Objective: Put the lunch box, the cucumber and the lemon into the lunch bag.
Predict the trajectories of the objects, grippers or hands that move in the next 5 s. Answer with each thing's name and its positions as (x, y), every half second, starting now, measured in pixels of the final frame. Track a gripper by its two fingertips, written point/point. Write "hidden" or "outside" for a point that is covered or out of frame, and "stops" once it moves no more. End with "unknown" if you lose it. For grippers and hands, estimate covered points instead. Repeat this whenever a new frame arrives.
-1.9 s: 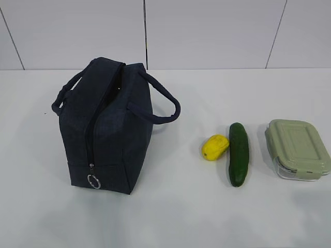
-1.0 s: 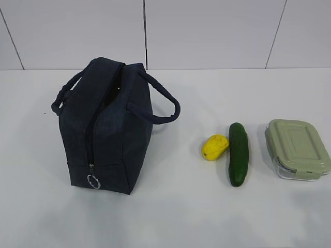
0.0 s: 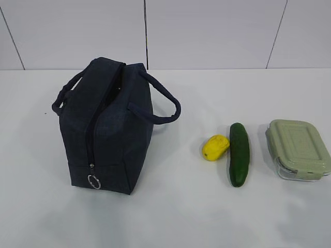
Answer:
robot's right gripper: outside outside (265, 185)/(278, 184) (281, 120)/(289, 131) (309, 110)/(318, 119) (320, 114)/outside (316, 134)/outside (314, 137)/(330, 148) (304, 143)/(318, 156) (296, 143)/(308, 157) (294, 138)/(304, 153)

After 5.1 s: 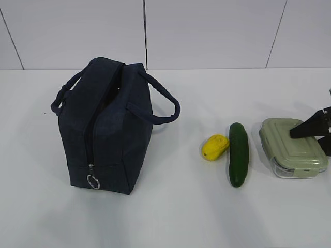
navy lunch bag: (106, 127) (106, 127) (106, 127) (106, 127) (106, 127) (106, 127) (106, 127) (106, 127) (106, 127) (102, 125) (91, 119)
green-lidded lunch box: (293, 148) (293, 148) (293, 148) (289, 147) (283, 147) stops
robot's left gripper: outside outside outside outside outside outside outside outside/(2, 111) (56, 81)/(69, 79) (57, 98)/(71, 98) (54, 96)/(55, 96)

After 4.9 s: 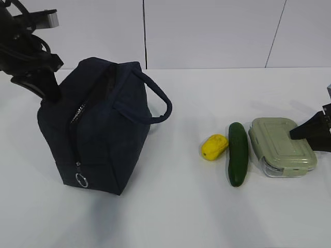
navy lunch bag: (96, 125) (62, 90) (70, 102) (69, 103) (68, 103) (67, 103) (66, 104) (65, 104) (72, 104) (96, 105) (102, 106)
green-lidded lunch box: (283, 147) (283, 147) (282, 146) (280, 141) (280, 135) (280, 126) (271, 114) (245, 100) (213, 89) (189, 88) (181, 91)
robot's left gripper: (57, 99)/(58, 99) (56, 65)/(56, 65) (71, 81)/(72, 81) (70, 81)/(71, 81) (70, 83)/(71, 83) (70, 83)/(70, 83) (70, 86)/(71, 86) (71, 86)/(71, 86) (77, 86)/(77, 86) (103, 81)/(104, 81) (115, 79)/(116, 79)
robot's right gripper: (294, 139)/(300, 148) (294, 139)/(300, 148) (293, 139)/(299, 147) (292, 133)/(297, 141) (290, 126)/(296, 135) (292, 117)/(298, 126) (286, 103)/(291, 113) (261, 91)/(266, 101) (221, 78)/(225, 87) (198, 80)/(204, 89) (192, 81)/(197, 91)

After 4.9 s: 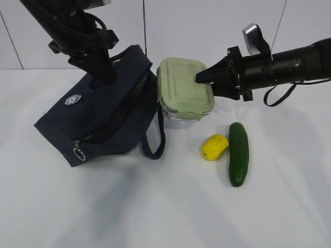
navy lunch bag: (101, 107) (103, 105) (106, 105) (110, 115) (106, 118) (102, 120) (102, 120) (102, 120) (103, 120) (106, 117) (109, 113)
green-lidded lunch box: (185, 89) (169, 96) (149, 105) (122, 118) hidden hidden hidden hidden hidden hidden (110, 122)
green cucumber: (238, 154) (238, 154) (238, 154) (238, 154) (238, 154) (238, 154) (238, 154) (238, 154) (237, 152) (218, 132) (200, 112)
robot's left gripper: (112, 81)/(112, 81) (125, 76)/(126, 76) (135, 78)/(136, 78) (136, 88)/(136, 88) (133, 101)/(134, 101) (133, 102)/(133, 102) (133, 102)/(133, 102) (133, 102)/(133, 102) (133, 103)/(133, 103) (133, 103)/(133, 103) (133, 95)/(133, 95)
robot's right gripper: (196, 80)/(201, 90) (176, 86)/(182, 95) (156, 91)/(161, 100) (125, 107)/(131, 115) (120, 118)/(127, 127) (151, 103)/(158, 112) (206, 71)/(218, 78) (227, 100)/(245, 101) (230, 130)/(249, 131) (229, 144)/(248, 144) (219, 114)/(231, 115)

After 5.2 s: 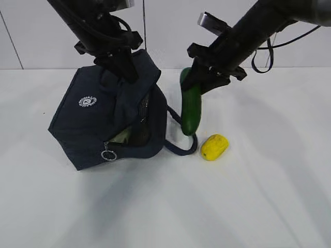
navy lunch bag: (111, 112) (119, 107) stops
green-lidded lunch box: (110, 122) (118, 118) stops
green cucumber: (191, 102) (161, 104) (144, 106) (145, 111) stops
yellow lemon: (215, 147) (215, 147) (215, 147) (215, 147) (215, 147) (215, 147) (215, 147) (214, 147) (214, 147) (207, 137) (180, 102)
robot's left gripper: (134, 80)/(135, 80) (136, 73)/(136, 73) (136, 73)/(136, 73) (136, 73)/(136, 73) (136, 73)/(136, 73) (135, 73)/(135, 73) stops
robot's right gripper: (187, 90)/(196, 93) (155, 88)/(161, 94) (139, 80)/(145, 92) (143, 77)/(152, 92) (191, 76)/(206, 85) (197, 99)/(217, 103) (209, 138)/(231, 139) (206, 145)/(228, 146) (201, 146)/(223, 149) (204, 149)/(218, 151) (171, 104)/(182, 108)

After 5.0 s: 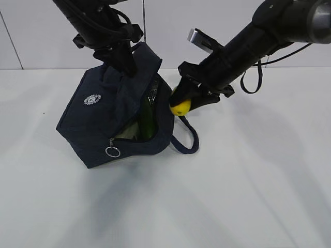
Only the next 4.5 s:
navy lunch bag: (119, 107) (118, 107) (117, 106) (117, 106) (117, 106) (126, 104) (154, 99) (187, 99) (195, 103) (196, 106)
green-lidded lunch box: (118, 118) (117, 117) (117, 117) (117, 117) (117, 117) (125, 115) (150, 113) hidden hidden hidden
yellow lemon: (180, 102) (153, 98) hidden hidden hidden hidden hidden hidden hidden hidden
robot's left gripper: (133, 74)/(133, 74) (132, 72)/(133, 72) (131, 70)/(132, 70) (131, 70)/(132, 70) (131, 70)/(132, 70) (131, 70)/(132, 70) (147, 65)/(147, 65) (181, 70)/(182, 69) (180, 79)/(186, 76) (157, 72)/(173, 61)
robot's right gripper: (171, 104)/(182, 108) (145, 94)/(153, 102) (140, 92)/(151, 103) (168, 87)/(178, 99) (167, 108)/(178, 118) (165, 110)/(165, 110) (183, 76)/(183, 76) (211, 63)/(211, 63) (218, 69)/(218, 69) (202, 46)/(214, 53)

